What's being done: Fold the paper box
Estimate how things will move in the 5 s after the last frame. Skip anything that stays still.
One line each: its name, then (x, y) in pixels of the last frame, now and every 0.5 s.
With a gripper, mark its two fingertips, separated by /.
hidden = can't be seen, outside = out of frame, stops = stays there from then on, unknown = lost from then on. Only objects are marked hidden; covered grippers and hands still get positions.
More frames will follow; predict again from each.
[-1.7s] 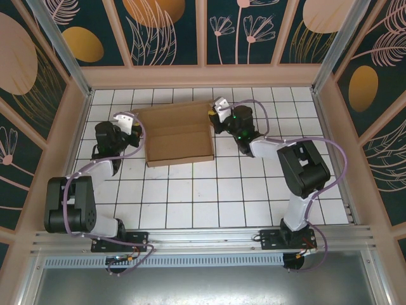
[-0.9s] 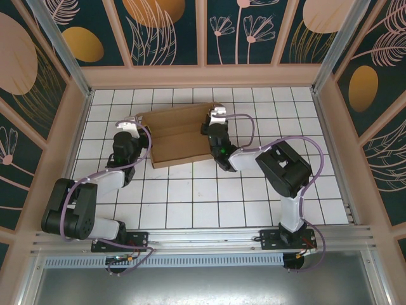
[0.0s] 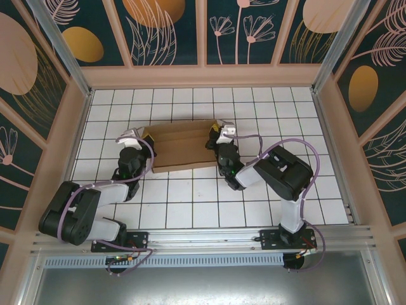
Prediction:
brown cardboard box: (184, 146) (183, 151) (183, 152) (183, 151) (186, 150) (192, 147) (194, 144) (195, 141) (196, 140) stops
robot's left gripper: (148, 135)/(148, 135) (147, 141)/(147, 141) (147, 142)/(147, 142) (147, 143)/(147, 143) (148, 143)/(148, 143) (158, 141)/(158, 141) (162, 141)/(164, 140) (160, 154)/(166, 153) (152, 156)/(157, 154) (143, 142)/(143, 142) (141, 124)/(146, 122)
robot's right gripper: (216, 125)/(216, 125) (216, 133)/(217, 133) (216, 136)/(217, 136) (215, 142)/(222, 141) (232, 138)/(240, 137) (215, 102)/(218, 101) (208, 122)/(209, 122) (209, 137)/(210, 137) (209, 137)/(210, 137) (207, 141)/(208, 140) (202, 140)/(209, 138)

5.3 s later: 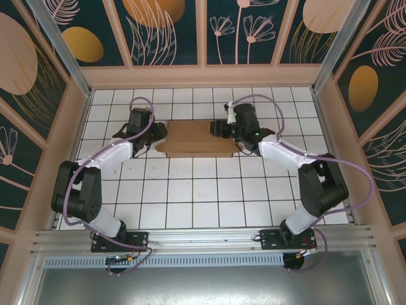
robot's left gripper: (157, 132)/(163, 129) (163, 134)/(168, 132) (163, 139)/(171, 135) (165, 140)/(174, 135) (170, 143)/(178, 137) (170, 146)/(175, 142) (164, 143)/(172, 139) (159, 145)/(168, 141) stops
robot's right gripper: (212, 126)/(222, 126) (236, 119)/(249, 122) (228, 133)/(240, 139) (224, 134)/(235, 140) (224, 136)/(233, 142) (227, 140)/(234, 144) (225, 140)/(233, 142) (224, 139)/(234, 142) (223, 136)/(233, 138) stops

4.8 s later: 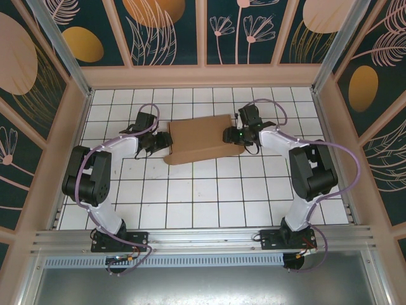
robot's left gripper: (161, 145)/(169, 142) (161, 145)/(169, 142) (160, 145)/(168, 141) (137, 121)/(155, 113) (154, 140)/(170, 134) (163, 144)/(173, 140) (166, 141)/(172, 139) (168, 142)/(173, 140) (167, 141)/(170, 140) (166, 141)/(169, 140) (149, 132)/(156, 126)
robot's right gripper: (226, 138)/(236, 139) (225, 136)/(236, 135) (223, 136)/(237, 133) (223, 114)/(238, 115) (229, 129)/(240, 134) (220, 133)/(227, 135) (221, 138)/(230, 140) (231, 134)/(240, 140) (224, 141)/(234, 147) (217, 145)/(222, 151) (220, 141)/(223, 146)

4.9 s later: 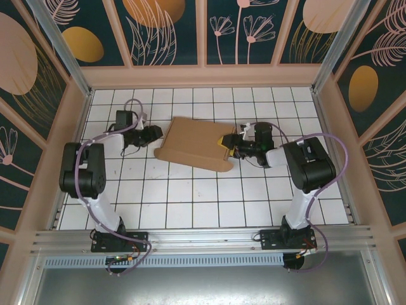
brown cardboard box: (197, 144) (194, 140) (192, 138) (191, 140) (190, 141) (188, 139) (186, 131) stops
robot's left gripper: (155, 138)/(162, 134) (168, 147)/(175, 137) (170, 154)/(175, 144) (169, 160)/(175, 150) (171, 156)/(177, 146) (172, 154)/(178, 144) (169, 139)/(174, 130) (162, 133)/(172, 131) (171, 133)/(182, 145) (179, 133)/(183, 147) (184, 136)/(186, 150)
robot's right gripper: (219, 142)/(222, 147) (214, 141)/(218, 146) (212, 140)/(216, 145) (212, 142)/(215, 147) (210, 144)/(213, 149) (207, 142)/(210, 148) (204, 135)/(204, 143) (211, 130)/(211, 138) (215, 133)/(216, 141) stops

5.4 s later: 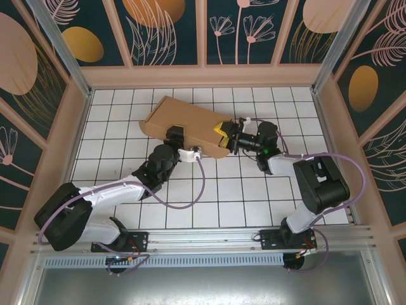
brown cardboard box: (188, 127) (187, 123) (189, 126) (194, 151) (199, 162) (201, 160) (200, 157) (199, 153) (197, 149) stops
robot's left gripper: (182, 127)/(183, 138) (181, 124)/(181, 131) (183, 123)/(184, 134) (188, 154)/(189, 165) (197, 155)/(199, 169) (203, 157)/(205, 171) (204, 147)/(207, 158) (205, 144)/(209, 156) (203, 140)/(208, 153) (205, 135)/(210, 148) (204, 128)/(211, 147)
robot's right gripper: (215, 129)/(214, 137) (214, 126)/(213, 135) (250, 109)/(251, 119) (235, 139)/(238, 146) (224, 151)/(228, 157) (237, 137)/(243, 144) (242, 122)/(245, 125) (227, 132)/(227, 133) (225, 128)/(226, 129) (233, 118)/(234, 120) (231, 119)/(232, 121)

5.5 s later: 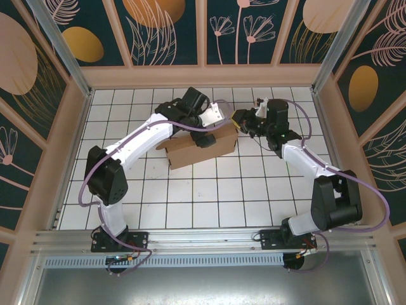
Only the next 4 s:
robot's left gripper: (202, 118)/(211, 139) (188, 98)/(210, 111) (187, 111)/(188, 110) (187, 114)/(187, 114) (193, 130)/(193, 130) (192, 135)/(192, 134) stops
robot's right gripper: (231, 116)/(232, 118) (227, 115)/(228, 116) (212, 123)/(212, 123) (211, 130)/(211, 131) (211, 130)/(211, 130) (211, 130)/(211, 130) (230, 119)/(238, 122) (228, 123)/(236, 125) (228, 121)/(234, 124)

